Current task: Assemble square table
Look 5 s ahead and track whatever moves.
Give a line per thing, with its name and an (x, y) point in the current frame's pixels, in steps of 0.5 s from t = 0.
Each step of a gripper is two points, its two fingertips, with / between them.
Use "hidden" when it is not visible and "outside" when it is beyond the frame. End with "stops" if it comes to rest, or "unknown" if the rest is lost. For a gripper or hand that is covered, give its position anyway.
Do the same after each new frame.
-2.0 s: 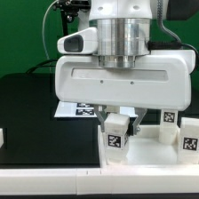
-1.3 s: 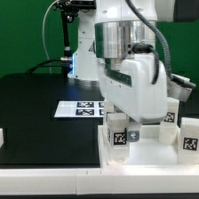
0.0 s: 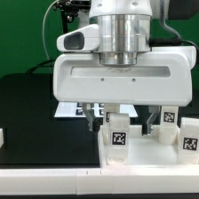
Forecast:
gripper: (101, 131)/(143, 134) (103, 131)/(132, 132) (109, 131)/(126, 134) (117, 131)/(123, 136) (114, 130)/(125, 138) (110, 127)/(147, 135) (95, 126)/(137, 127) (106, 127)/(127, 128) (111, 128)/(127, 132) (114, 127)/(120, 133) (111, 123)/(132, 134)

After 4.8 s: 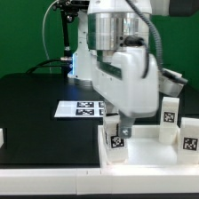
gripper: (112, 125)/(123, 135) (104, 123)/(139, 132) (99, 128)/(142, 132) (100, 128)/(141, 134) (102, 127)/(139, 136) (104, 128)/(127, 133) (107, 127)/(123, 134) (124, 127)/(122, 135) (125, 127)/(121, 137) (112, 126)/(135, 138) (100, 127)/(143, 133)

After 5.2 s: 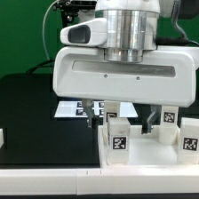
gripper: (98, 127)/(141, 131) (106, 128)/(130, 131) (108, 129)/(123, 133) (117, 126)/(120, 131) (120, 126)/(119, 131) (107, 124)/(129, 135) (103, 127)/(143, 135) (112, 129)/(137, 134) (114, 129)/(126, 134) (122, 128)/(120, 134) (122, 129)/(116, 135)

